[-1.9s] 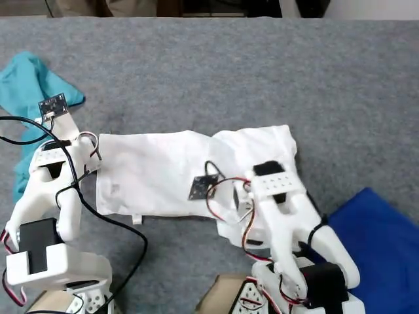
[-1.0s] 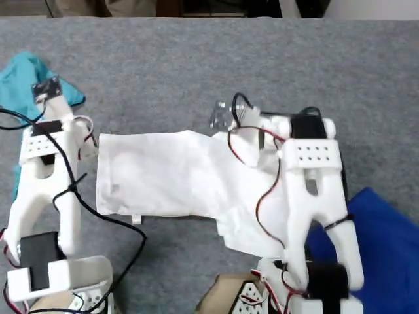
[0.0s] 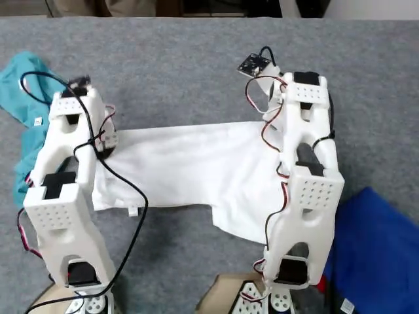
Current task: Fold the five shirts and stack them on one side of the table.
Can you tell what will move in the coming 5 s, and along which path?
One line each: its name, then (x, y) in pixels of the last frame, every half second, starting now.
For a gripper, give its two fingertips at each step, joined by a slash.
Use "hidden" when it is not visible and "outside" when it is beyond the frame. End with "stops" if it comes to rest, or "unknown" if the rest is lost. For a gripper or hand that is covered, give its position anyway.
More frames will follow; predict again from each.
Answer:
left gripper: (103, 158)/(99, 160) (103, 146)/(98, 149) (99, 179)/(94, 181) (96, 189)/(92, 190) (94, 176)/(90, 178) (96, 155)/(91, 158) (80, 199)/(76, 202) (79, 202)/(75, 205) (79, 204)/(75, 207) stops
right gripper: (283, 136)/(288, 134) (291, 130)/(296, 127) (288, 151)/(293, 149) (282, 152)/(287, 149) (283, 149)/(287, 147) (280, 155)/(286, 151) (259, 207)/(267, 196) (254, 221)/(261, 209) (249, 235)/(255, 221) (247, 230)/(250, 221) (242, 207)/(245, 203)

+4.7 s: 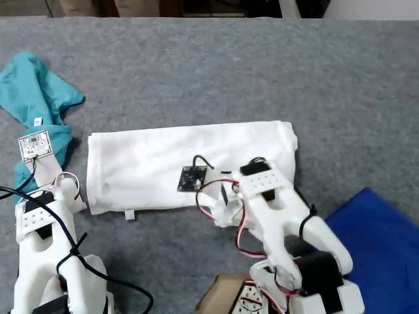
white shirt: (196, 170) (193, 167) (190, 165) (189, 164) stops
left gripper: (79, 207)/(75, 209) (79, 207)/(75, 209) (79, 207)/(75, 209) (81, 207)/(77, 209) (81, 207)/(77, 209) (81, 207)/(77, 209) (81, 207)/(77, 209) (81, 207)/(77, 210) (85, 190)/(72, 198) (104, 174)/(79, 184) (108, 173)/(81, 180)
right gripper: (246, 222)/(249, 218) (240, 197)/(243, 193) (232, 176)/(236, 173) (229, 167)/(233, 164) (232, 167)/(236, 163) (225, 163)/(229, 159) (223, 154)/(228, 151) (248, 153)/(253, 150) (273, 144)/(278, 141) (309, 133)/(313, 132) (322, 134)/(327, 134)

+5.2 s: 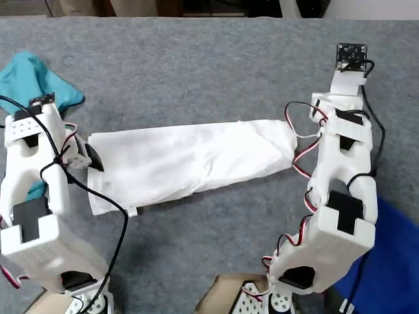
white shirt: (187, 163) (184, 164) (181, 164) (182, 158) (192, 155) (208, 153) (222, 151) stops
left gripper: (103, 171)/(76, 178) (99, 175)/(83, 179) (96, 178)/(91, 179) (121, 147)/(116, 148) (162, 137)/(157, 138) (213, 140)/(209, 140) (257, 142)/(253, 142) (275, 137)/(261, 139) (236, 127)/(216, 132) (153, 128)/(148, 131) (143, 139)/(139, 141)
right gripper: (322, 134)/(327, 134) (327, 135)/(333, 135) (333, 136)/(338, 137) (339, 136)/(344, 137) (341, 136)/(346, 137) (341, 136)/(346, 137) (341, 136)/(346, 137) (342, 135)/(347, 137) (339, 134)/(344, 135) (298, 133)/(304, 133) (239, 138)/(244, 135)

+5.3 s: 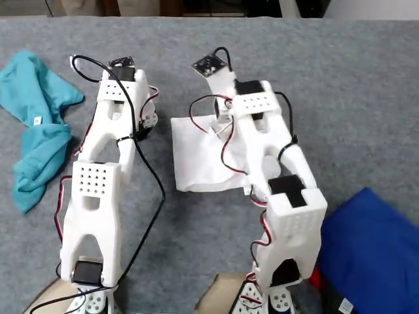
white shirt: (225, 152) (234, 159) (234, 159) (234, 159) (234, 159) (233, 158) (228, 156) (224, 153) stops
left gripper: (142, 137)/(137, 139) (141, 137)/(137, 139) (141, 137)/(137, 139) (143, 137)/(139, 139) (161, 135)/(156, 137) (201, 129)/(195, 130) (195, 120)/(190, 121) (190, 110)/(185, 111) (177, 111)/(172, 112) (148, 137)/(142, 139) (121, 162)/(116, 164)
right gripper: (230, 146)/(235, 143) (260, 158)/(264, 156) (276, 164)/(280, 161) (290, 158)/(295, 156) (314, 138)/(319, 138) (319, 138)/(324, 138) (320, 137)/(326, 137) (322, 135)/(328, 135) (315, 144)/(320, 143) (296, 165)/(307, 163) (264, 167)/(290, 162)

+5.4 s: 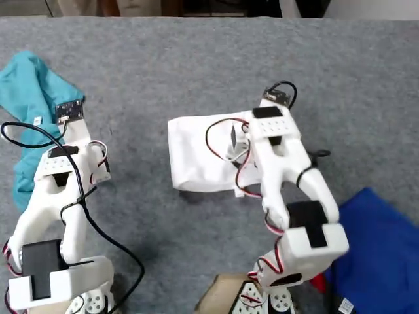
white shirt: (221, 152) (220, 149) (223, 147) (272, 175) (333, 211) (371, 235) (372, 243) (374, 251) stops
left gripper: (99, 181)/(94, 184) (99, 181)/(94, 184) (99, 181)/(94, 184) (99, 181)/(94, 184) (99, 181)/(94, 184) (99, 181)/(94, 184) (98, 182)/(94, 185) (98, 182)/(93, 185) (44, 177)/(33, 186) (36, 165)/(18, 181) (38, 166)/(33, 169)
right gripper: (238, 167)/(276, 161) (237, 165)/(260, 160) (255, 166)/(263, 163) (312, 187)/(316, 187) (377, 213)/(380, 216) (416, 229)/(418, 233) outside outside outside (350, 258)/(355, 262) (347, 259)/(352, 262)

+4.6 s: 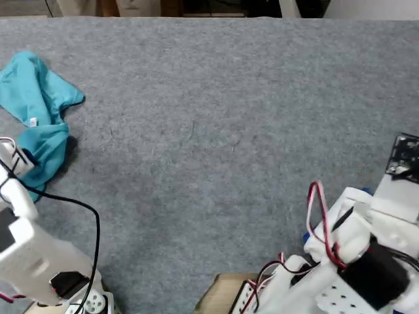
teal shirt: (37, 123) (45, 124) (88, 138) (124, 157) (137, 166) (137, 166) (137, 166) (138, 166) (151, 164) (172, 158) (175, 154)
left gripper: (38, 164)/(18, 181) (53, 171)/(47, 174) (126, 197)/(121, 197) (156, 175)/(131, 191) (140, 179)/(107, 200) (131, 206)/(101, 220) (110, 217)/(100, 224) (107, 216)/(96, 222) (95, 211)/(85, 218) (118, 194)/(104, 206) (175, 174)/(153, 192)
right gripper: (350, 258)/(355, 262) (347, 259)/(351, 262) (345, 258)/(350, 261) (327, 246)/(333, 248) (262, 206)/(272, 203) (187, 177)/(202, 168) (170, 175)/(175, 171) (185, 167)/(190, 164) (210, 155)/(214, 152) (236, 141)/(241, 139) (240, 137)/(245, 135)

